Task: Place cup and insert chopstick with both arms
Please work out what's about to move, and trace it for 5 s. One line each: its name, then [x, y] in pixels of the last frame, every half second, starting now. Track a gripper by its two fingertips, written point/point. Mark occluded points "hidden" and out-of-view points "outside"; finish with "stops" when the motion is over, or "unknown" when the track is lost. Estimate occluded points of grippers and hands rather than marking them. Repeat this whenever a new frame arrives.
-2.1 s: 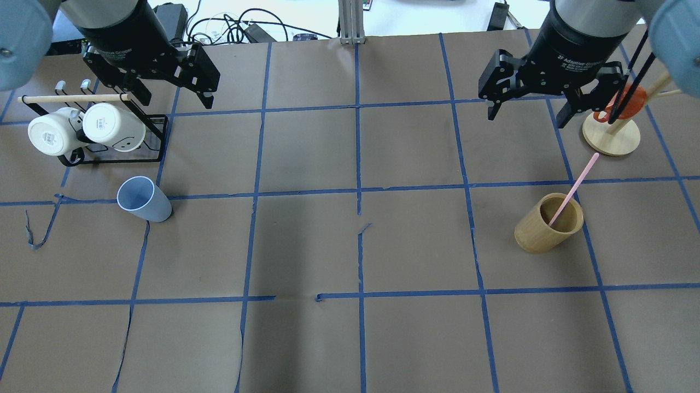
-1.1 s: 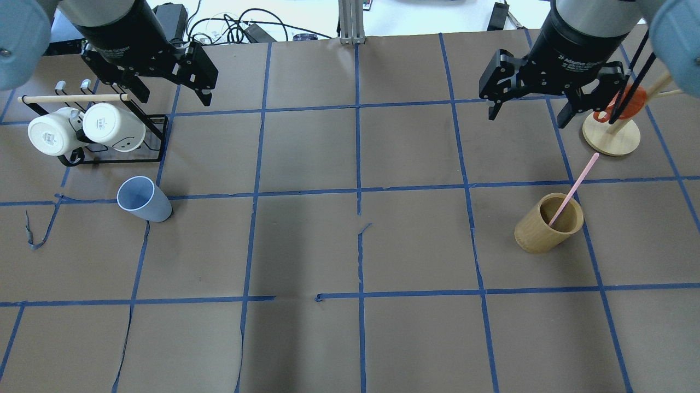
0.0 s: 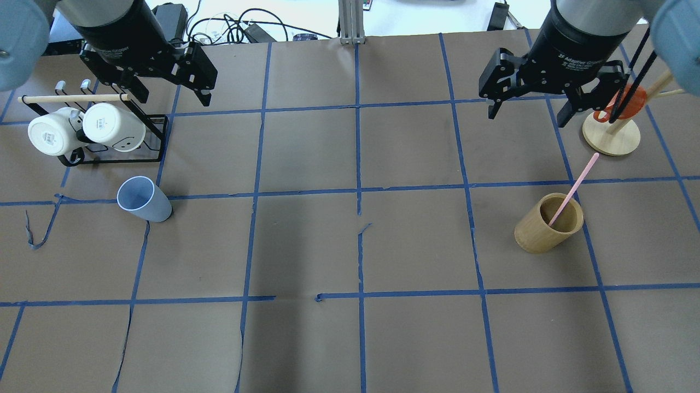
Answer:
light blue cup: [144, 199] [144, 199] [144, 199] [144, 199] [144, 199] [144, 199] [145, 199] [146, 201] [146, 200] [157, 190] [213, 179]
robot's left gripper: [148, 98]/[205, 101] [149, 98]/[206, 100] [143, 97]/[201, 99] [139, 104]/[194, 108] [141, 147]/[186, 154] [145, 185]/[185, 193] [143, 197]/[181, 205] [155, 201]/[171, 205] [154, 197]/[156, 197] [165, 184]/[167, 184] [229, 165]/[231, 165]
robot's right gripper: [493, 115]/[556, 123] [496, 116]/[559, 124] [498, 111]/[561, 118] [498, 115]/[558, 121] [508, 128]/[562, 120] [562, 156]/[607, 130] [565, 172]/[606, 144] [563, 175]/[604, 148] [561, 179]/[601, 152] [566, 196]/[598, 166] [580, 191]/[605, 163]

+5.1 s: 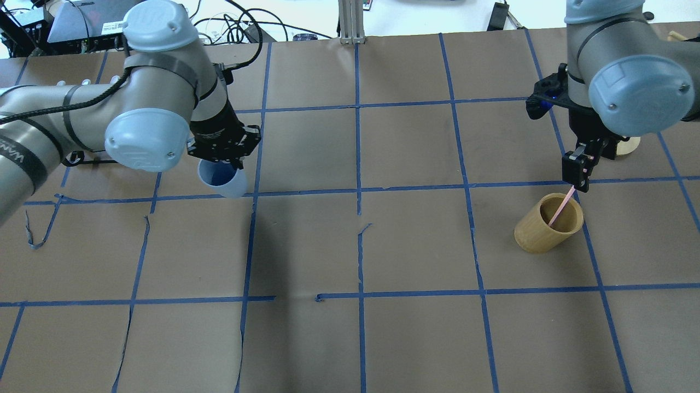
light blue cup: [223, 177] [304, 204] [343, 234] [351, 245] [355, 246] [360, 245] stops
robot's left gripper: [242, 164]/[243, 164] [322, 188]/[323, 187] [363, 223]/[365, 223] [365, 234]/[367, 233] [371, 234]/[373, 233] [363, 232]/[384, 225] [328, 176]/[373, 160] [223, 120]/[277, 113] [133, 115]/[191, 114] [146, 99]/[202, 92] [157, 118]/[213, 110]
robot's right gripper: [582, 188]/[608, 158] [598, 170]/[628, 141] [582, 169]/[615, 146] [574, 171]/[604, 153] [579, 177]/[600, 165] [583, 181]/[596, 174] [587, 178]/[587, 178] [582, 165]/[604, 152] [575, 154]/[627, 144] [554, 140]/[607, 146] [555, 163]/[607, 170]

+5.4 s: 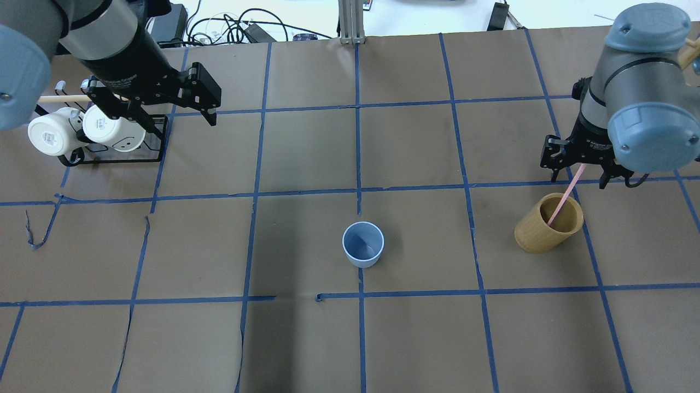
pink chopstick: [565, 196] [565, 196] [565, 196] [565, 196] [565, 197] [565, 194] [576, 180] [592, 156] [532, 130] [449, 123] [376, 150]
robot's right gripper: [553, 177]/[602, 183] [561, 177]/[603, 183] [573, 179]/[589, 181] [574, 175]/[588, 177] [572, 173]/[584, 175] [567, 171]/[572, 172] [582, 152]/[588, 153] [612, 109]/[619, 110] [549, 82]/[555, 84] [431, 94]/[437, 95] [364, 129]/[369, 130]

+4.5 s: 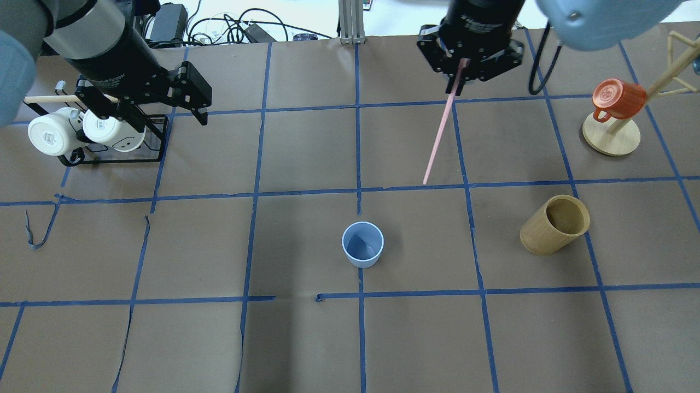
pink chopstick: [443, 122] [375, 152] [360, 183] [364, 197] [366, 206] [368, 214] [370, 216] stops
robot's right gripper: [422, 96]/[428, 97] [363, 132]/[368, 133] [363, 155]/[368, 157] [367, 168]/[372, 169] [367, 175]/[372, 176] [367, 183]/[374, 185] [348, 163]/[388, 172] [379, 119]/[432, 126] [433, 92]/[487, 100] [464, 107]/[521, 112] [476, 114]/[533, 112]

